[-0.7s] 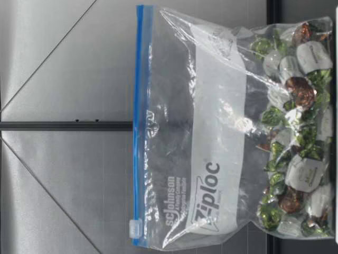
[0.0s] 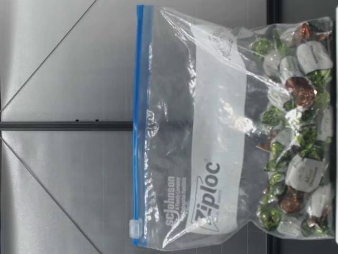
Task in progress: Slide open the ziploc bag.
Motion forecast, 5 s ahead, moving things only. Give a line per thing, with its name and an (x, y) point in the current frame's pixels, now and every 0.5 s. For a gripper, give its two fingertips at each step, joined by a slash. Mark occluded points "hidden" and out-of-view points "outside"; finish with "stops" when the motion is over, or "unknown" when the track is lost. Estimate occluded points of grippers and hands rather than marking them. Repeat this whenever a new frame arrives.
robot's right gripper: outside outside (44, 181)/(78, 169) (80, 232)/(107, 212) (110, 243)/(132, 221) (138, 239)/(150, 225) (144, 224)/(147, 220) (145, 172)/(148, 171) (152, 97)/(154, 100) (153, 26)/(155, 32) (157, 1)/(159, 8)

